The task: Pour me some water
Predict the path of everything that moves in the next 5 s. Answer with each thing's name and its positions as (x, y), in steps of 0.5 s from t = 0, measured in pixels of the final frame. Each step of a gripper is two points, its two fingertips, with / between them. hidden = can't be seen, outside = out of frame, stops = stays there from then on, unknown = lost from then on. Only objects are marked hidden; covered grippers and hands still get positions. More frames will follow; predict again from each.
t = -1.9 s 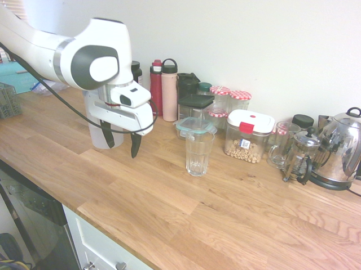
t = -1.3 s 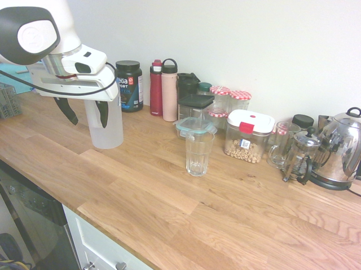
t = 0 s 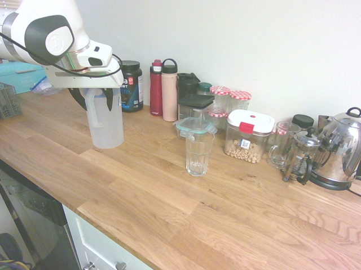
translucent pitcher with blue lid: (104, 112) (104, 112) (102, 112) (96, 112) (108, 110) (103, 116) (115, 124) (138, 142) (173, 157) (207, 168) (212, 165)
gripper: (112, 107)/(88, 106) (106, 106)/(90, 106) (96, 105)/(92, 105) (93, 103)/(91, 103) (100, 96)/(98, 96) (98, 108)/(96, 107) (98, 109)/(96, 108) (127, 127)/(125, 126) (167, 141)/(164, 140) (220, 140)/(217, 140) (224, 132)/(220, 133)

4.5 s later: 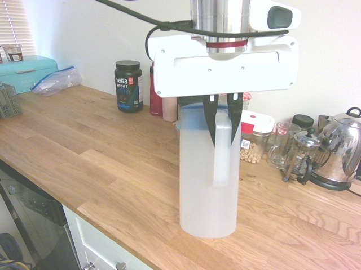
translucent pitcher with blue lid: (209, 169) (213, 165) (220, 158) (222, 156) (223, 154) (208, 145) (199, 137) (189, 137) (139, 116) (115, 74) (111, 81)
gripper: (222, 140)/(219, 140) (224, 132)/(221, 132) (227, 120)/(224, 121) (235, 118)/(232, 119) (232, 110)/(230, 112) (227, 109)/(224, 110) (218, 102)/(214, 103) (201, 116)/(197, 116) (137, 106)/(135, 106) (109, 67)/(108, 68) (93, 81)/(91, 81)

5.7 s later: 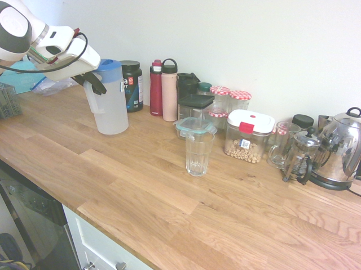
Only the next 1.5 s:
translucent pitcher with blue lid: (108, 97) (114, 102) (115, 105) (115, 108)
gripper: (102, 89)/(101, 89) (110, 96)/(109, 96) (112, 97)/(109, 97) (108, 96)/(97, 97)

